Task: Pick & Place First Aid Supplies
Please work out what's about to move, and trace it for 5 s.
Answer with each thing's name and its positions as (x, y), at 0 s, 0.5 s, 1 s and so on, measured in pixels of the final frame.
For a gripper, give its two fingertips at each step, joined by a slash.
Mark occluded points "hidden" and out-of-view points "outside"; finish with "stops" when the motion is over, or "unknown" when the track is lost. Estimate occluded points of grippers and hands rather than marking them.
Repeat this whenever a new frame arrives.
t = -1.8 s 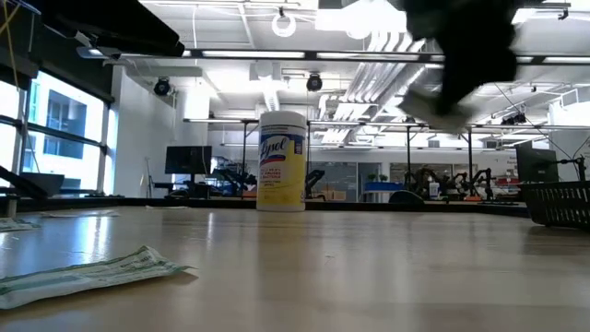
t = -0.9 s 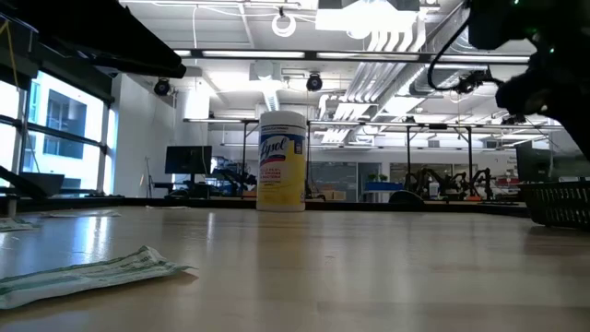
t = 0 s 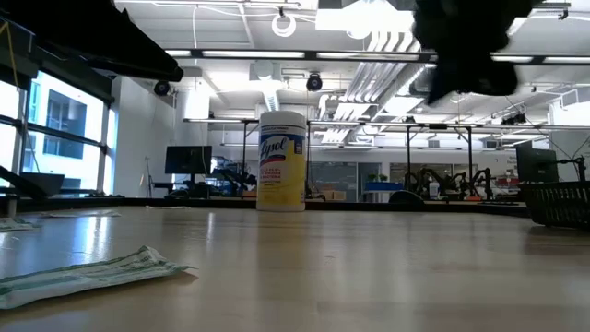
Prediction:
green and white bandage packet: (85, 277) (85, 277) (85, 277) (102, 266) (174, 260) (258, 255) (343, 251) (370, 246) (369, 241) (361, 255) (366, 248)
robot's left gripper: (182, 75)/(177, 68) (181, 78)/(176, 71) (178, 81)/(172, 74) (178, 81)/(172, 74) (176, 83)/(169, 76) stops
robot's right gripper: (430, 108)/(430, 108) (258, 96)/(258, 96) (124, 216)/(124, 216) (171, 254)/(171, 254) (366, 248)/(366, 248) (419, 222)/(415, 220) (386, 229)/(375, 228) (399, 252)/(390, 249) (386, 245)/(381, 243) (363, 232)/(356, 231) (373, 245)/(365, 243)

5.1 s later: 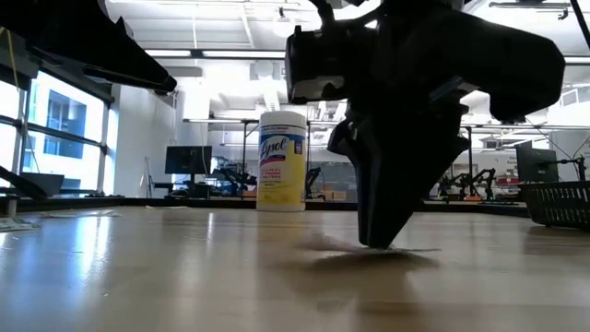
green and white bandage packet: (367, 246) (376, 253) (387, 248) (408, 220) (467, 168) (528, 155) (578, 168) (579, 179) hidden hidden hidden
robot's left gripper: (175, 86)/(168, 78) (174, 86)/(167, 79) (174, 87)/(167, 80) (174, 87)/(167, 80) (174, 88)/(167, 81) (173, 90)/(166, 83) (172, 90)/(165, 84) (173, 90)/(165, 84) (173, 90)/(165, 84) (180, 85)/(177, 80) (179, 100)/(181, 97)
robot's right gripper: (376, 246)/(369, 244) (380, 231)/(373, 230) (405, 247)/(395, 244) (413, 247)/(410, 246) (469, 158)/(468, 158) (530, 121)/(530, 121) outside (581, 159)/(579, 159) (571, 163)/(561, 157) (496, 138)/(498, 133) (341, 85)/(345, 92)

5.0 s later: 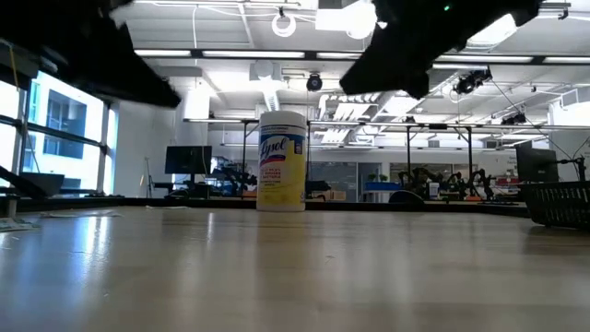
green and white bandage packet: (12, 224) (12, 224) (10, 226) (61, 227) (126, 226) (191, 226) (204, 226) (204, 224) (223, 214) (268, 192) (392, 168)
robot's left gripper: (179, 100)/(181, 97) (64, 198)/(54, 199) (25, 213)/(15, 216) (71, 230)/(57, 232) (177, 236)/(175, 239) (221, 146)/(222, 141) (156, 117)/(154, 115) (136, 143)/(132, 143) stops
robot's right gripper: (341, 85)/(345, 92) (360, 45)/(362, 53) (354, 54)/(356, 61) (312, 79)/(314, 86) (224, 104)/(230, 108) (219, 111)/(224, 115) (199, 159)/(204, 161) (190, 218)/(196, 216) (208, 233)/(211, 231) (224, 209)/(224, 209) (369, 139)/(369, 139)

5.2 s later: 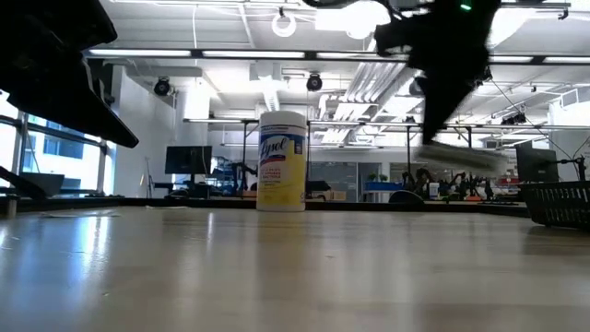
green and white bandage packet: (463, 158) (562, 154) hidden hidden hidden hidden hidden hidden hidden hidden hidden
green and white bandage packet: (80, 214) (80, 214) (80, 214) (80, 214) (80, 214) (80, 214) (111, 216) (123, 216) (135, 216) (173, 217) (232, 220)
robot's left gripper: (136, 143)/(133, 142) (137, 142)/(134, 141) (138, 141)/(136, 140) (147, 130)/(147, 129) (115, 179)/(123, 180) (95, 209)/(107, 210) (133, 204)/(142, 203) (123, 214)/(132, 214) (141, 221)/(148, 221) (171, 223)/(178, 225) (238, 234)/(247, 234)
robot's right gripper: (421, 143)/(421, 143) (530, 141)/(530, 141) (558, 178)/(558, 178) (486, 109)/(491, 111) (390, 41)/(392, 50) (390, 42)/(392, 49) (387, 38)/(389, 46) (370, 49)/(372, 57) (364, 36)/(365, 45) (363, 57)/(364, 66) (360, 81)/(360, 87)

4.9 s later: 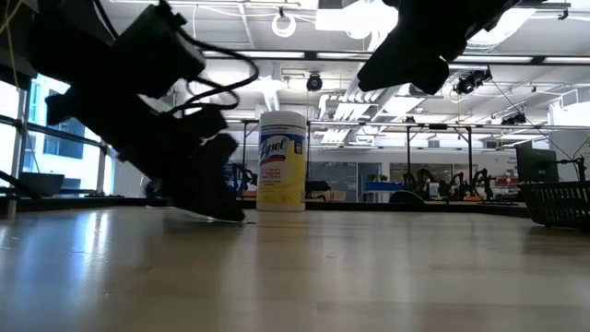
green and white bandage packet: (217, 219) (275, 225) (260, 228) (260, 228) (260, 228) (260, 228) (258, 223) (263, 183) (364, 100) (496, 84) hidden
robot's left gripper: (220, 233)/(229, 234) (289, 235)/(297, 235) (222, 179)/(225, 179) (159, 155)/(158, 156) (154, 160)/(154, 161) (154, 160)/(154, 161) (154, 160)/(154, 161) (154, 159)/(154, 161) (153, 160)/(154, 161) (154, 159)/(154, 161) (158, 155)/(158, 157)
robot's right gripper: (359, 79)/(360, 86) (364, 128)/(364, 131) (322, 161)/(323, 162) (219, 165)/(230, 166) (190, 192)/(209, 186) (206, 222)/(224, 216) (226, 230)/(232, 228) (227, 203)/(227, 203) (314, 97)/(314, 97) (446, 74)/(446, 74) (555, 155)/(555, 155)

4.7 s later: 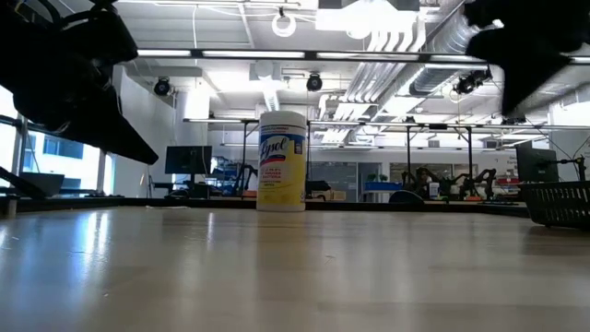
green and white bandage packet: (167, 207) (167, 207) (167, 207) (167, 207) (167, 207) (167, 207) (167, 207) (167, 207) (178, 208) (209, 212) (244, 219)
robot's left gripper: (155, 158)/(155, 160) (158, 154)/(158, 157) (158, 155)/(158, 157) (158, 155)/(159, 156) (166, 150)/(170, 150) (174, 181)/(185, 183) (163, 186)/(174, 187) (154, 198)/(162, 199) (159, 207)/(159, 207) (194, 220)/(195, 220) (223, 222)/(223, 222)
robot's right gripper: (499, 111)/(499, 111) (549, 163)/(549, 163) (545, 185)/(545, 185) (551, 174)/(558, 170) (393, 119)/(401, 121) (355, 112)/(358, 117) (364, 104)/(365, 107) (364, 104)/(365, 107) (364, 105)/(365, 107) (364, 105)/(364, 107) (360, 124)/(361, 125)

